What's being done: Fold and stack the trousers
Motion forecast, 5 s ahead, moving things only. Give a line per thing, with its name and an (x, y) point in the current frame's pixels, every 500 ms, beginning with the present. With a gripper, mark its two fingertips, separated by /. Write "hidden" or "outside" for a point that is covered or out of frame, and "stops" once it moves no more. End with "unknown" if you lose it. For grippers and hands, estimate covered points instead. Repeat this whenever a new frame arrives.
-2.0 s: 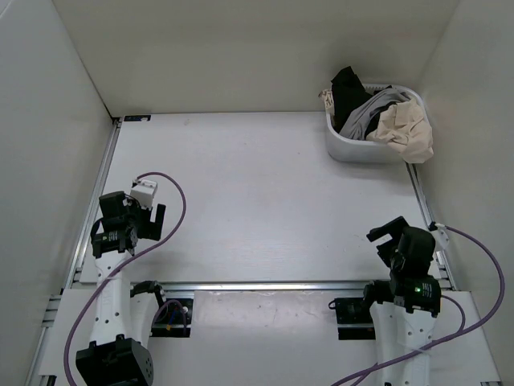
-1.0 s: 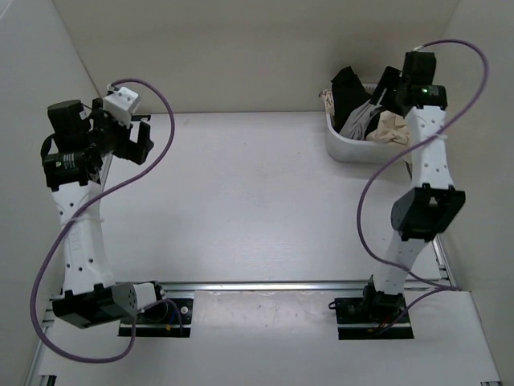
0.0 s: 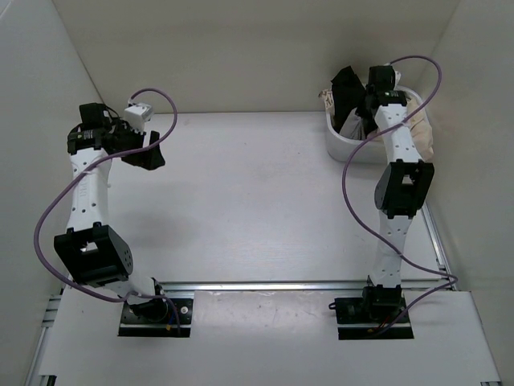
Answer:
grey drawstring trousers: (365, 117) (385, 69) (370, 65) (309, 139) (279, 180) (281, 178) (282, 177) (299, 152) (329, 107) (337, 89) (281, 98)
black garment: (352, 98) (351, 94) (359, 102) (358, 104) (356, 103) (356, 103) (356, 103) (355, 105) (354, 107) hidden (354, 113)
beige garment: (403, 130) (402, 126) (400, 126) (401, 126) (402, 126) (402, 126) (402, 126) (400, 126) (396, 126) stops
robot's left gripper: (146, 154)/(165, 162) (146, 152)/(164, 160) (143, 153)/(163, 162) (140, 153)/(162, 163) (193, 172)/(208, 187) (226, 196)/(236, 213) (235, 203)/(235, 203) (235, 203)/(235, 203) (232, 200)/(232, 200) (222, 187)/(222, 187) (170, 155)/(170, 155)
robot's right gripper: (364, 116)/(364, 116) outside outside (205, 125)/(225, 118) (350, 103)/(374, 113) (343, 125)/(360, 138) (339, 125)/(352, 138) (342, 133)/(342, 133) outside outside outside

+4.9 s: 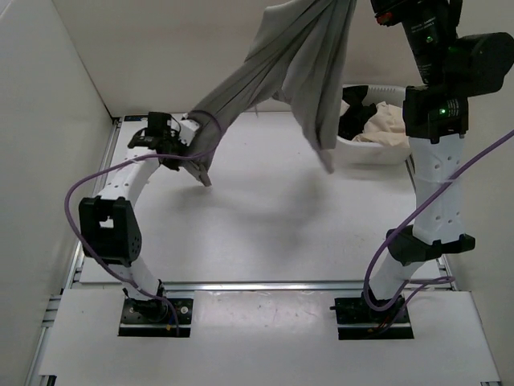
grey drawstring trousers: (285, 76) (271, 150) (240, 158) (231, 175) (239, 203) (239, 203) (241, 194) (243, 185) (248, 188) (251, 194) (266, 203)
robot's left gripper: (179, 165)/(179, 165) (138, 147)/(138, 147) (124, 121)/(124, 121) (128, 150)/(128, 150) (150, 213)/(150, 213) (143, 224)/(143, 224) (140, 222)/(140, 222) (103, 179)/(103, 179) (102, 172)/(102, 172) (106, 179)/(106, 179) (118, 225)/(123, 228)
robot's right gripper: outside (323, 38)/(323, 38) (249, 84)/(249, 84) (299, 174)/(319, 184) (252, 193)/(274, 184) (236, 246)/(248, 231) (244, 226)/(244, 226) (326, 92)/(326, 92) (345, 194)/(345, 194) (366, 171)/(366, 171) (369, 235)/(369, 235)

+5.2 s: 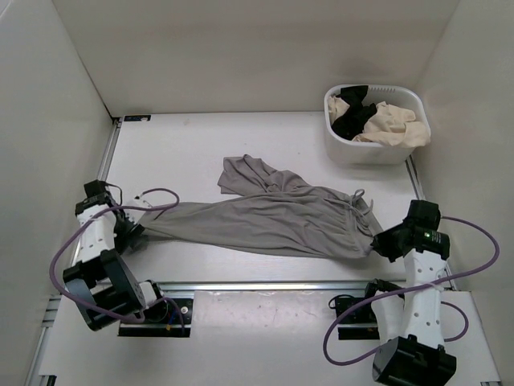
grey drawstring trousers: (277, 217) (275, 217) (278, 218) (281, 219) (281, 219) (281, 219) (281, 215) (276, 215) (265, 208) (261, 210) (261, 237)
robot's left gripper: (108, 239)/(122, 252) (106, 231)/(122, 236) (114, 225)/(114, 225) (101, 194)/(109, 197) (119, 225)/(125, 226) (128, 222)/(136, 222) (126, 221)/(126, 221) (79, 210)/(79, 210) (70, 151)/(70, 151) (86, 225)/(86, 225) (89, 265)/(89, 265)
robot's right gripper: (373, 246)/(373, 246) (374, 252)/(374, 252) (383, 247)/(383, 247) (403, 242)/(403, 242) (403, 244)/(403, 244) (402, 245)/(402, 245) (404, 240)/(404, 240) (419, 215)/(419, 215) (419, 163)/(419, 163) (410, 227)/(410, 227) (399, 270)/(399, 270)

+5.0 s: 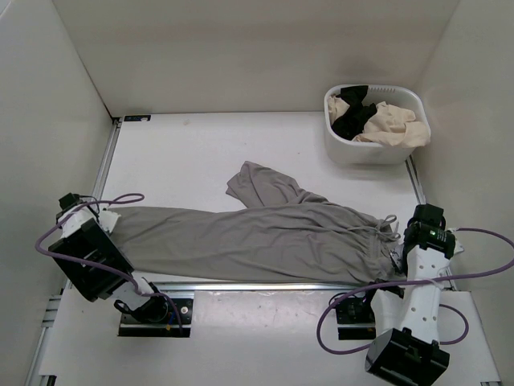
grey drawstring trousers: (261, 237) (261, 237) (261, 237) (261, 237) (261, 237) (261, 237) (259, 228) (255, 230) (253, 232) stops
robot's left gripper: (90, 265)/(90, 265) (78, 270)/(86, 273) (86, 262)/(95, 263) (144, 149)/(156, 157) (243, 169)/(253, 181) (249, 184)/(249, 184) (202, 144)/(202, 144) (193, 226)/(204, 241) (184, 174)/(199, 186) (198, 196)/(204, 199) (170, 190)/(170, 190)
robot's right gripper: (399, 270)/(399, 270) (408, 256)/(419, 275) (388, 242)/(402, 256) (392, 215)/(407, 229) (384, 212)/(399, 226) (377, 228)/(379, 229) (391, 198)/(391, 198) (377, 215)/(377, 215) (377, 216)/(377, 216) (377, 220)/(377, 220) (380, 223)/(380, 223)

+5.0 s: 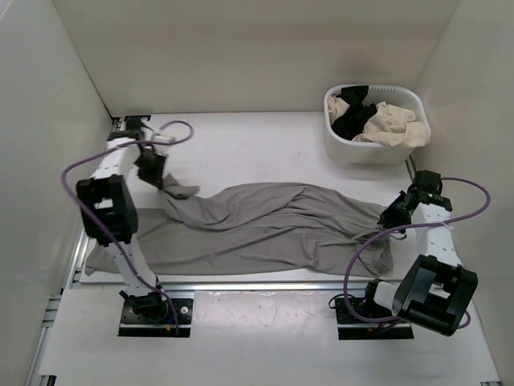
robot's left gripper: (163, 188)/(163, 188) (126, 234)/(131, 234) (110, 210)/(116, 208) (119, 221)/(119, 221) (96, 177)/(96, 177) (118, 212)/(118, 212) (114, 209)/(114, 209) (95, 178)/(95, 178) (109, 236)/(120, 234) (113, 191)/(125, 190) (122, 190)/(125, 189)
robot's right gripper: (380, 224)/(380, 224) (379, 226)/(379, 226) (378, 229)/(378, 229) (379, 230)/(379, 230) (390, 198)/(390, 198) (374, 212)/(387, 227) (376, 206)/(385, 217) (400, 191)/(400, 191) (401, 199)/(401, 199) (399, 201)/(399, 201) (399, 204)/(399, 204)

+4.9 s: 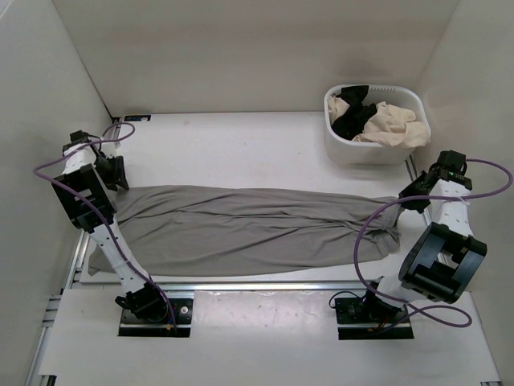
grey drawstring trousers: (241, 228) (243, 227) (245, 209) (245, 214) (245, 211) (245, 212) (245, 212) (245, 212) (249, 221) stops
robot's left gripper: (119, 189)/(128, 188) (121, 182)/(121, 182) (106, 135)/(106, 135) (109, 160)/(109, 160) (106, 140)/(106, 140) (107, 168)/(126, 168) (115, 243)/(135, 244) (114, 247)/(135, 248) (100, 227)/(121, 227) (112, 219)/(122, 219) (111, 212)/(121, 212)
robot's right gripper: (399, 203)/(399, 203) (404, 189)/(404, 189) (409, 173)/(409, 173) (400, 193)/(401, 193) (396, 177)/(397, 179) (394, 182)/(407, 193) (383, 220)/(393, 232) (392, 222)/(392, 222) (402, 253)/(402, 253) (398, 255)/(402, 262) (396, 262)/(401, 269)

